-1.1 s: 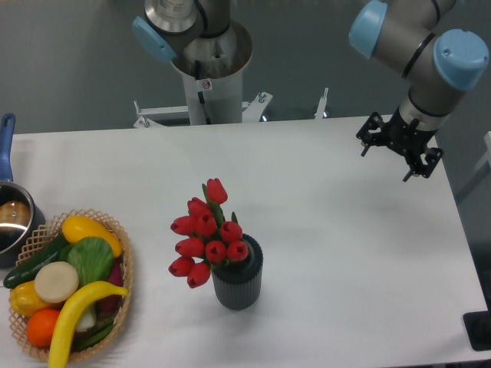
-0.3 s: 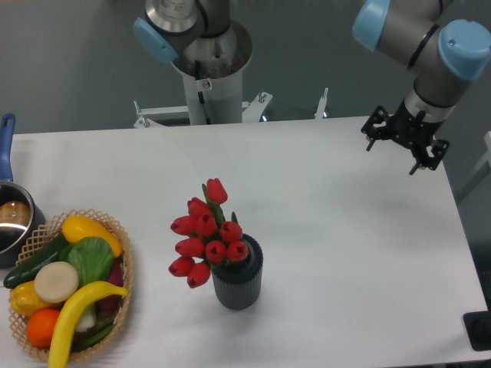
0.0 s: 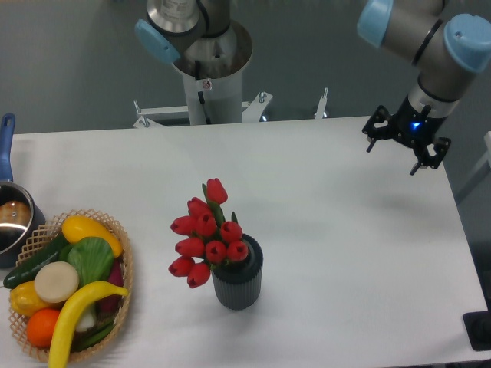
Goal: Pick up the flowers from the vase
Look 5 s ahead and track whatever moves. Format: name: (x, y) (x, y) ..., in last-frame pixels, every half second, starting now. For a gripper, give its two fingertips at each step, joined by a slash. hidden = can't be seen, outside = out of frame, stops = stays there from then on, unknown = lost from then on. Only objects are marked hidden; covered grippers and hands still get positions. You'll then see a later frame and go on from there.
gripper: (410, 170)/(370, 149) (377, 188)/(339, 167) (338, 210)/(300, 184) (306, 229)/(268, 198) (280, 247)/(244, 213) (261, 260)/(226, 223) (249, 266)/(220, 233) (234, 256)/(234, 256) (233, 256)/(233, 256) (239, 257)/(239, 257) (239, 248)/(239, 248)

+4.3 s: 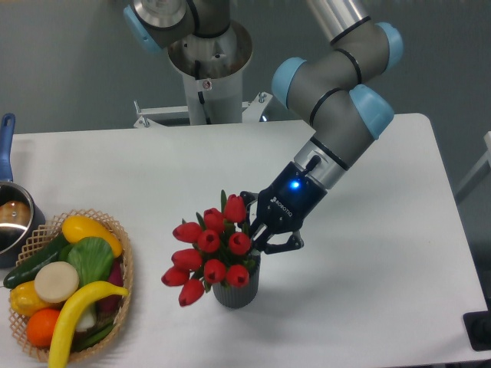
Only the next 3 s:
red tulip bouquet: (213, 249) (208, 240) (204, 232) (206, 220) (246, 202) (314, 201) (356, 210)
gripper: (237, 259)/(237, 259) (241, 251)/(241, 251) (231, 242)/(231, 242) (228, 230)/(228, 230) (259, 217)/(259, 217) (337, 208)/(337, 208) (384, 200)/(384, 200)

